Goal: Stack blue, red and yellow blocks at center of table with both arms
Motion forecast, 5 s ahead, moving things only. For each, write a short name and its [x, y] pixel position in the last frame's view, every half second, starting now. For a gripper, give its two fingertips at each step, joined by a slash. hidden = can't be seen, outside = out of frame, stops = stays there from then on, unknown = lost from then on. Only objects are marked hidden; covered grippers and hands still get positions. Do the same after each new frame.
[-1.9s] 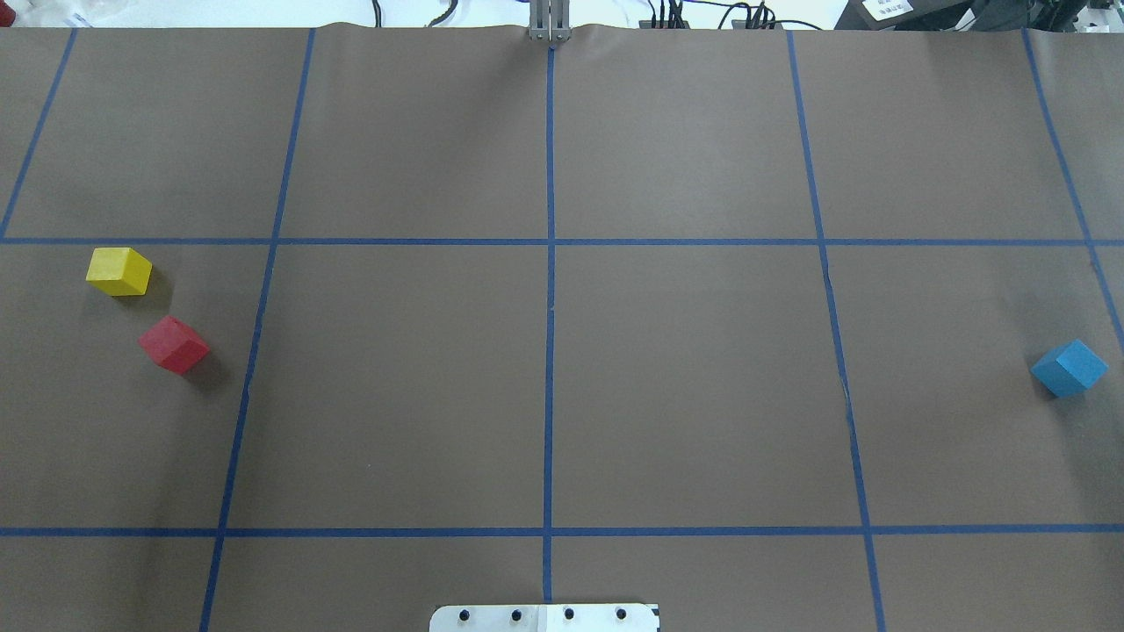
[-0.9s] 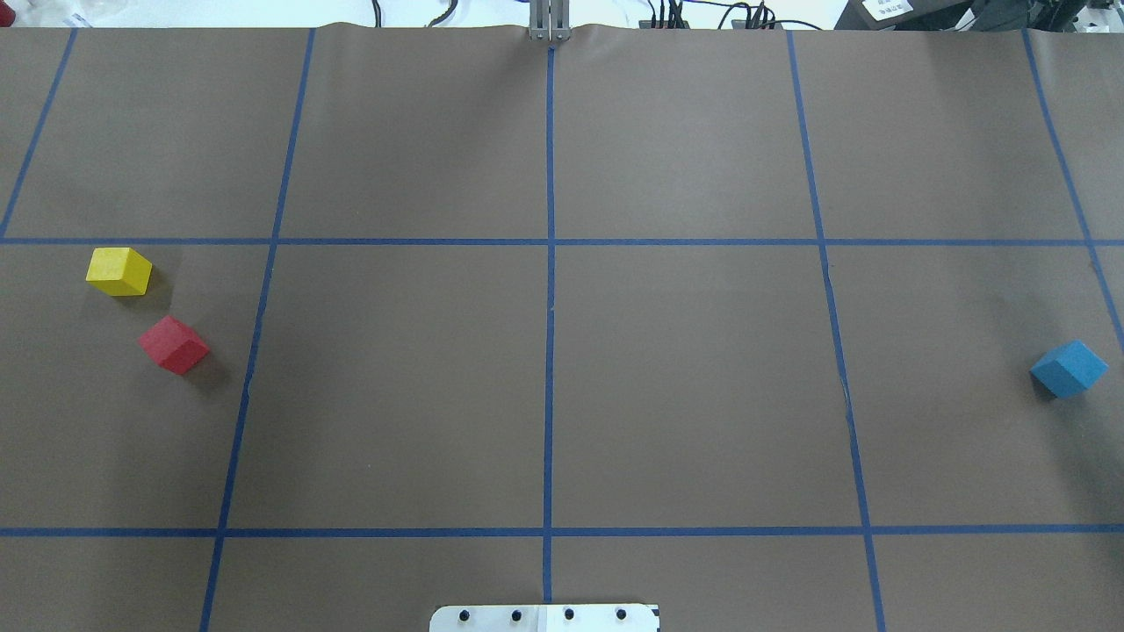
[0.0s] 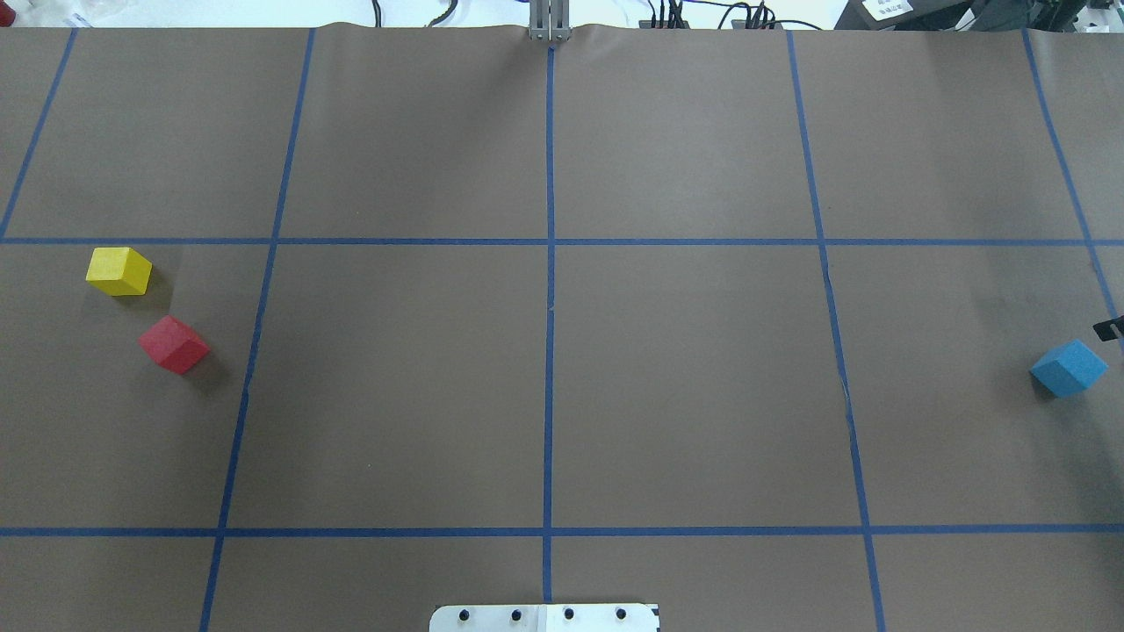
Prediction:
blue block: [1068, 369] [1068, 369] [1061, 366] [1032, 342] [913, 256] [689, 220] [574, 257] [548, 286] stops
robot's left gripper: outside outside outside outside outside outside outside outside outside outside outside/[15, 200]
robot's right gripper: [1092, 334]/outside [1053, 367]/[1097, 343] [1032, 384]/[1073, 360] [1014, 367]/[1039, 352] [883, 263]/[913, 255] [662, 219]/[697, 219] [540, 256]/[576, 257] [524, 288]/[560, 288] [516, 267]/[577, 268] [619, 110]/[687, 116] [972, 47]/[1042, 35]

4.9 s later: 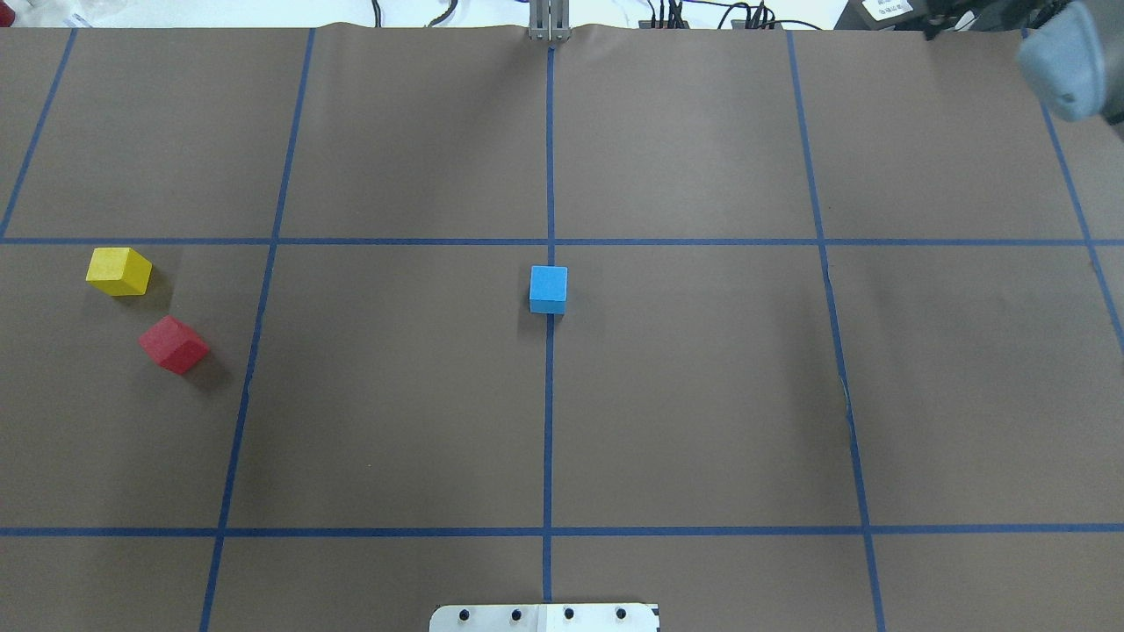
red block: [174, 344] [174, 344] [174, 344] [174, 344] [174, 344] [183, 335] [233, 286] [370, 238] [537, 254] [544, 267] [547, 276]
robot's left gripper: outside [108, 251]/[157, 287] [151, 282]/[193, 320] [152, 297]/[190, 336] [163, 317]/[198, 355] [175, 331]/[196, 354] [214, 282]/[242, 298] [360, 224]/[399, 230] [520, 246]/[560, 246] [532, 262]/[571, 266] [533, 268]/[570, 271]
robot's right gripper: [934, 42]/[1004, 33] outside outside outside outside outside outside outside stops

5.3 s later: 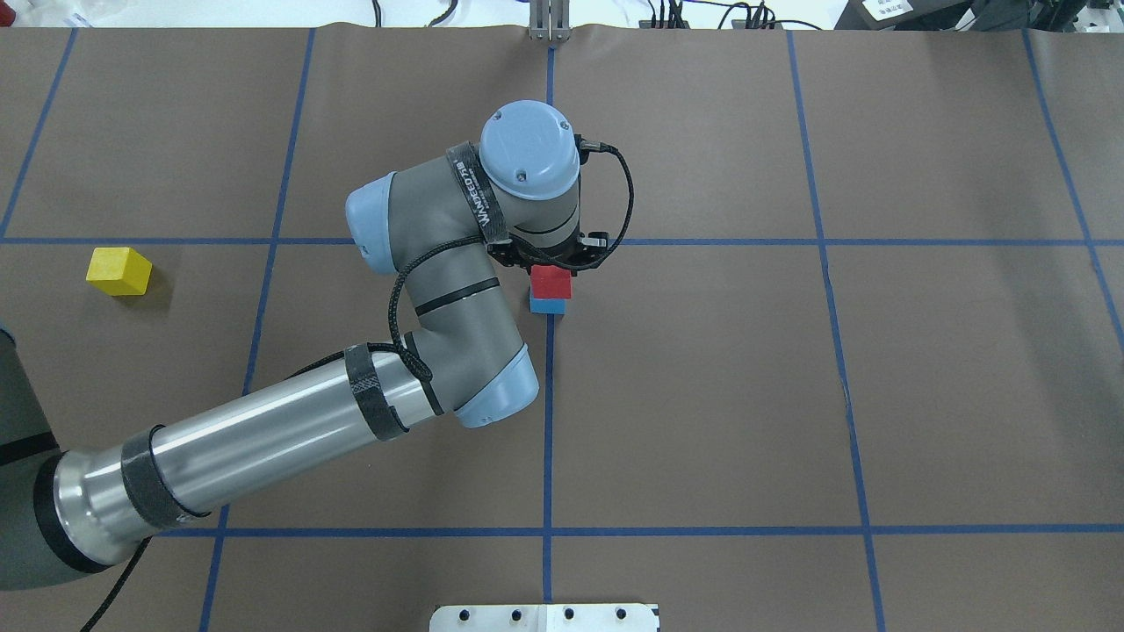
robot's left gripper: [535, 268]/[573, 270] [536, 263]/[573, 265] [533, 260]/[570, 262] [529, 263]/[566, 264] [517, 250]/[580, 256] [391, 190]/[454, 207] [161, 165]/[215, 193] [65, 208]/[131, 215] [66, 230]/[132, 237] [83, 252]/[146, 261] [90, 265]/[149, 274]

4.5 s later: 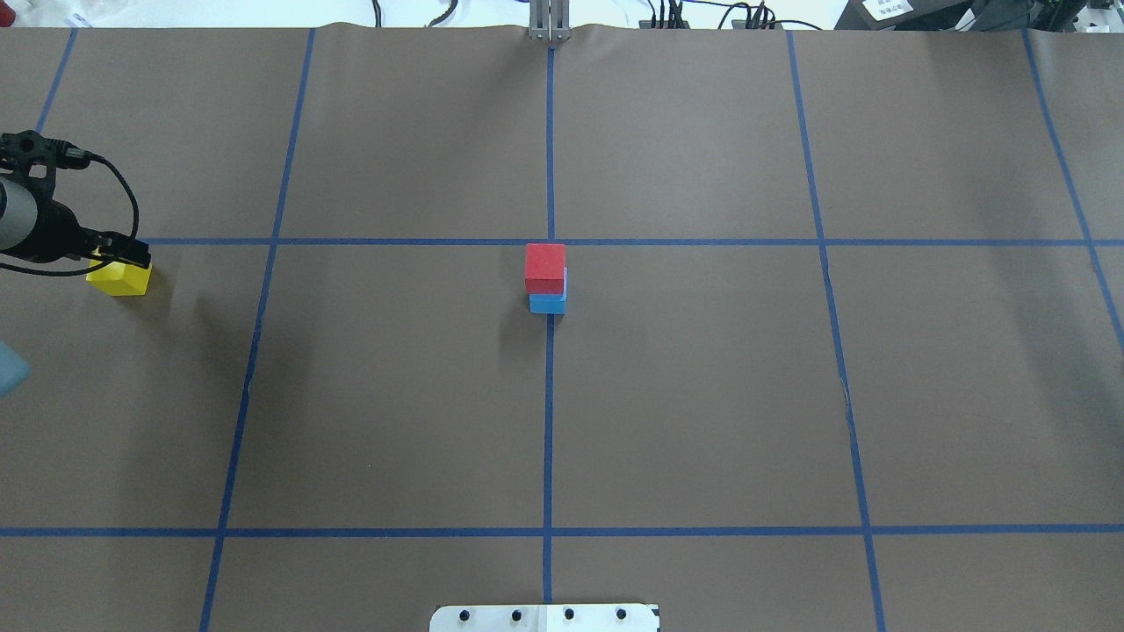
yellow block: [119, 270] [138, 258] [156, 246] [248, 207] [390, 216] [533, 242] [549, 248] stops
robot's left gripper: [83, 254]/[146, 263] [92, 266]/[150, 275] [128, 260]/[163, 266] [227, 195]/[269, 200] [439, 226]/[482, 225] [522, 245]/[564, 244] [531, 250]/[571, 249] [525, 251]/[565, 252] [524, 252]/[564, 253] [516, 247]/[579, 249] [446, 201]/[521, 206]

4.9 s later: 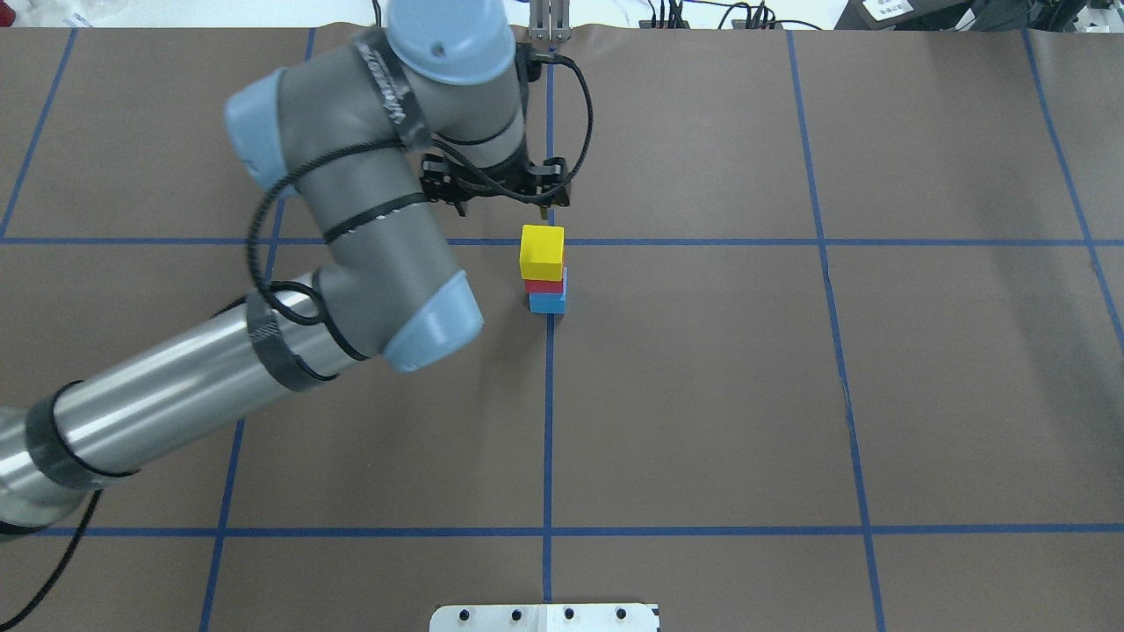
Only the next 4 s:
robot's left gripper: [466, 209]/[540, 213] [155, 121]/[231, 146] outside outside outside outside outside outside outside

